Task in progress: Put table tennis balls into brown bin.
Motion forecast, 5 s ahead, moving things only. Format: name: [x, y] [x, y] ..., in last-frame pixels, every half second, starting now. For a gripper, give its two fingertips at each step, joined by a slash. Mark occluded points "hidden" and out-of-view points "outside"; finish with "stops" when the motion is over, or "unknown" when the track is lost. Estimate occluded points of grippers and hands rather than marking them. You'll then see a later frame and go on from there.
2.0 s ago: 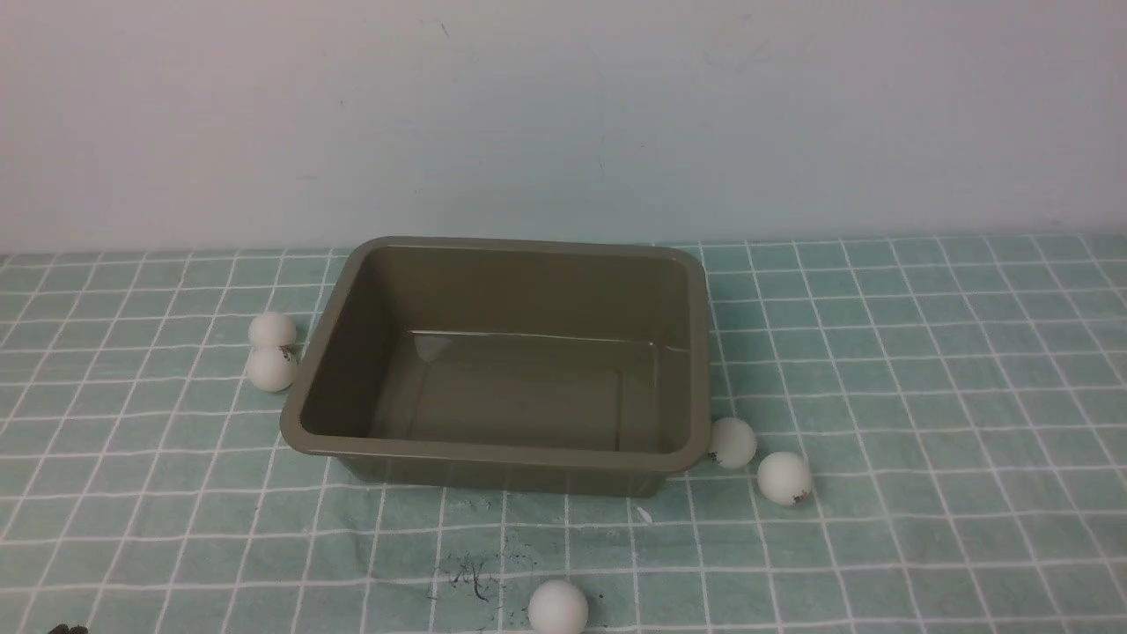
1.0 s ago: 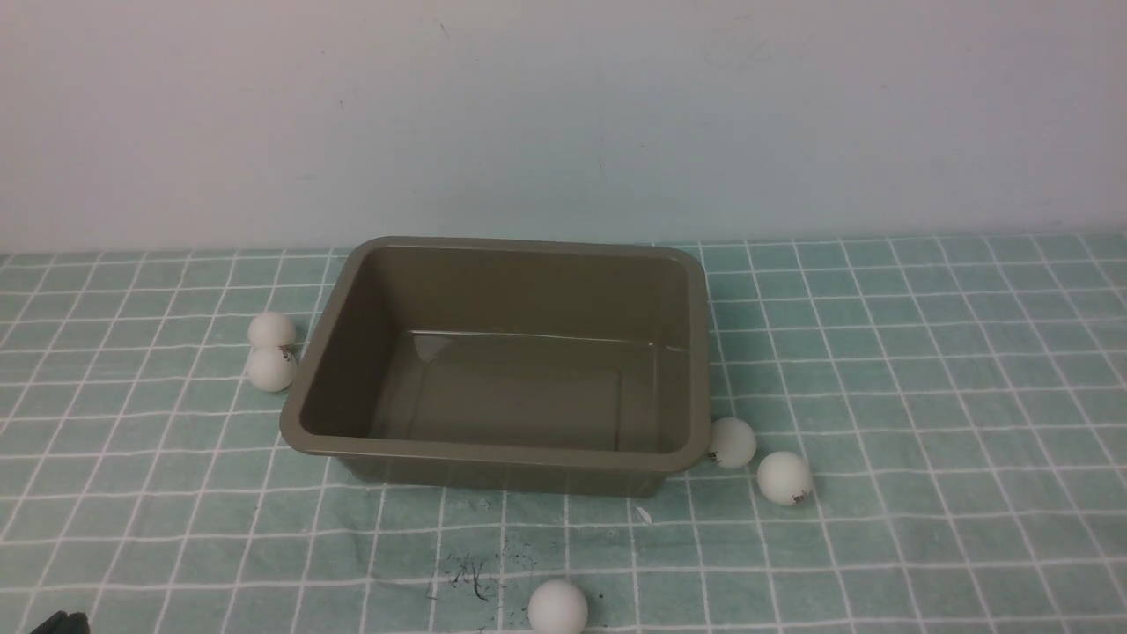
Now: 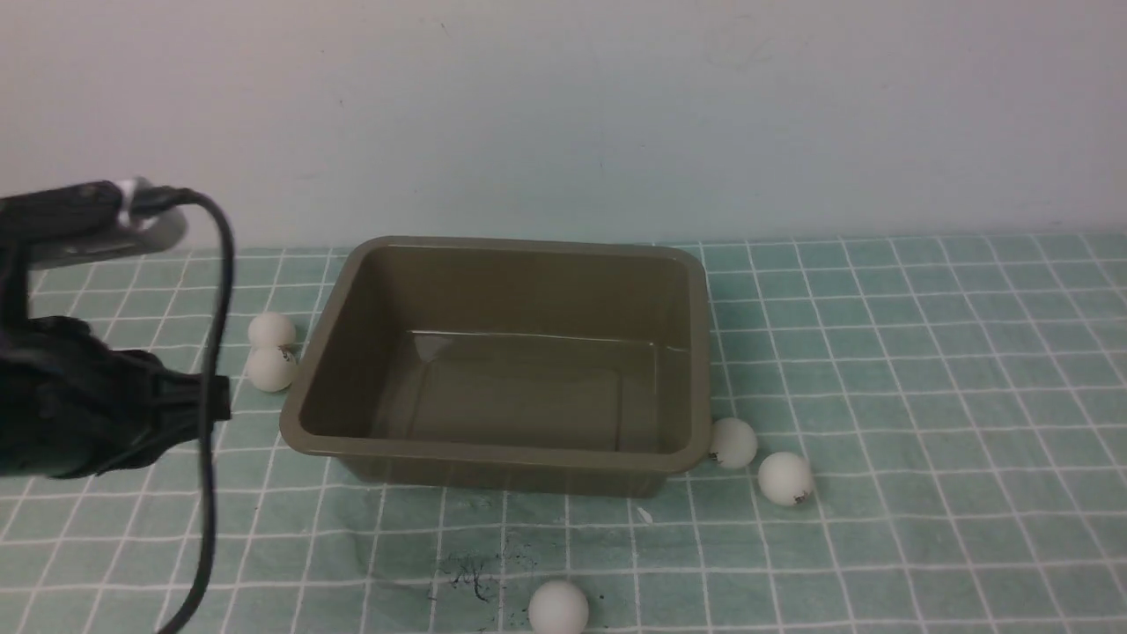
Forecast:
white table tennis ball: [269, 366] [269, 366] [263, 367] [229, 311] [308, 327] [396, 404] [390, 416] [396, 408] [403, 396] hidden hidden
white table tennis ball: [271, 333] [271, 333] [271, 333] [271, 333] [271, 333] [271, 333] [257, 294] [294, 230] [430, 277] [500, 391] [558, 456]
white table tennis ball: [784, 477] [784, 477] [784, 477] [784, 477] [784, 477] [784, 477] [784, 477] [784, 477] [784, 477] hidden [637, 370]
robot's left gripper: [196, 407]/[196, 407] [243, 314]/[244, 314] [243, 355]/[298, 352] [214, 338]/[257, 337] [330, 264]/[395, 273] [195, 270]/[244, 269] [249, 331]/[295, 328] [308, 162]/[348, 165] [409, 240]/[464, 256] [376, 374]/[377, 374] [520, 545]/[584, 586]
robot's right gripper: outside outside outside outside outside outside outside [915, 468]/[918, 467] [759, 467]/[825, 451] [776, 414]/[822, 408] [637, 267]/[708, 248]

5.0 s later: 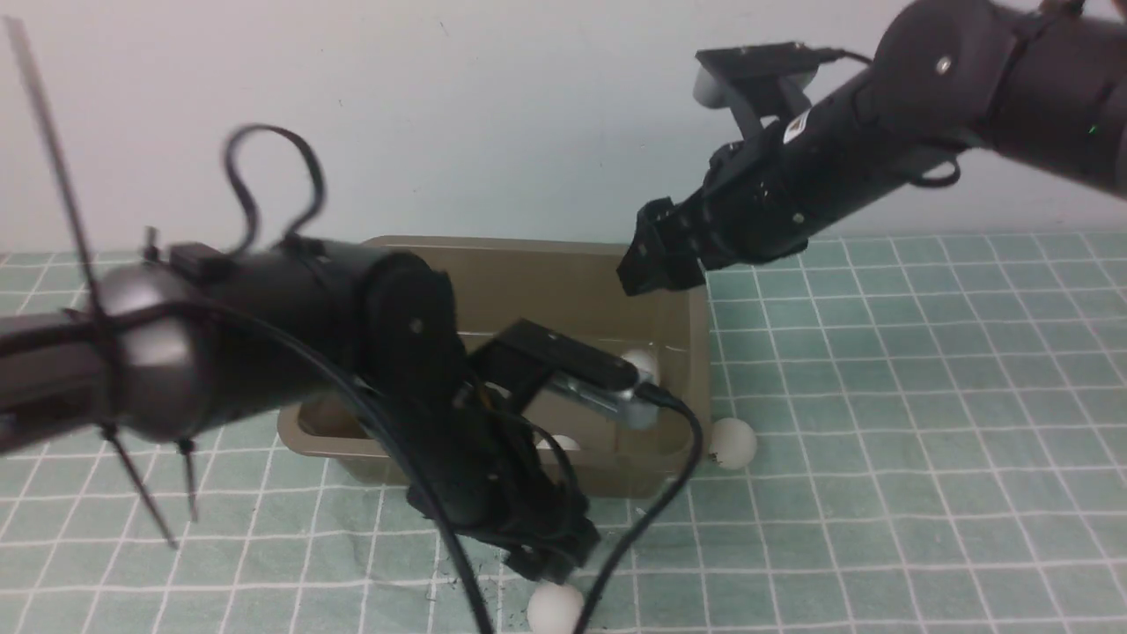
white table tennis ball: [557, 456] [583, 452] [559, 448] [528, 446] [525, 446] [547, 449] [563, 450] [570, 449] [549, 447] stops
white table tennis ball: [637, 370] hidden hidden [440, 333] [457, 332] [471, 334] [484, 338] [501, 341] [512, 343] [521, 344] [534, 345]
white table tennis ball: [557, 609] hidden [447, 386] [459, 387] [479, 368] [497, 369] [501, 378] [500, 385] [507, 390] [506, 394] [513, 402]
white table tennis ball: [731, 442] [731, 442] [733, 445] hidden [590, 380] [556, 384] [552, 391] [561, 398] stops
robot's left gripper: [512, 539]/[572, 577] [536, 605]/[577, 632] [442, 347]/[485, 372] [403, 245]/[432, 258] [47, 367]/[47, 367] outside outside outside outside outside outside
robot's right gripper: [633, 270]/[701, 253] [897, 287]/[947, 277] [725, 411]/[778, 401] [767, 417]/[808, 412] [632, 183]/[696, 177] outside outside outside stops

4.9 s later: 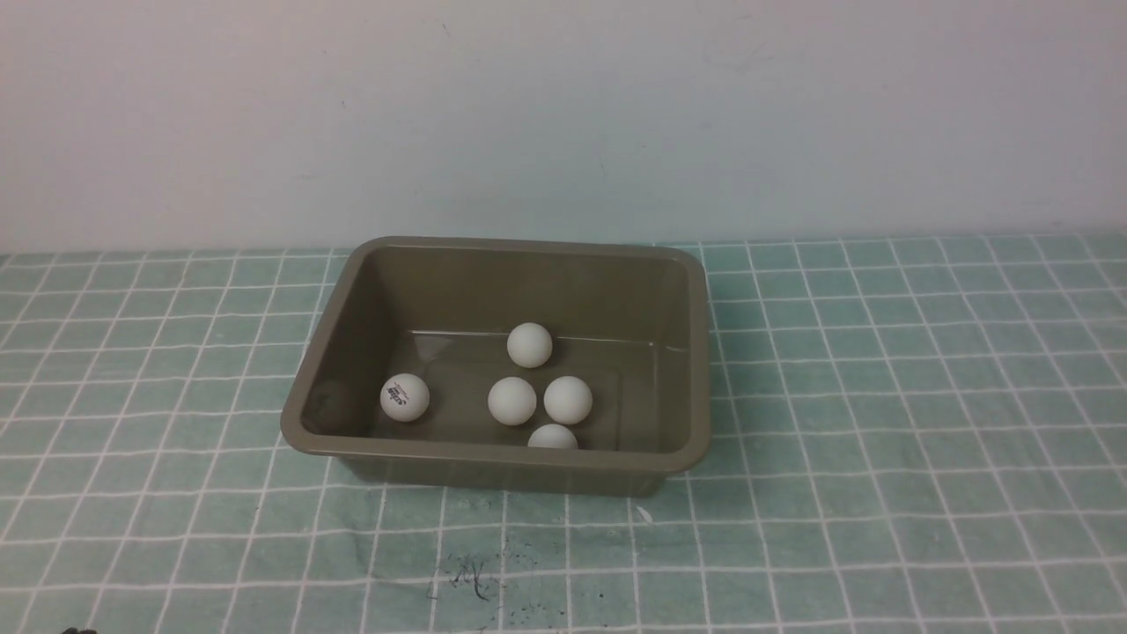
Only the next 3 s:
white table tennis ball: [530, 345] [561, 346] [589, 347] [591, 347] [577, 347] [558, 345] [555, 345]

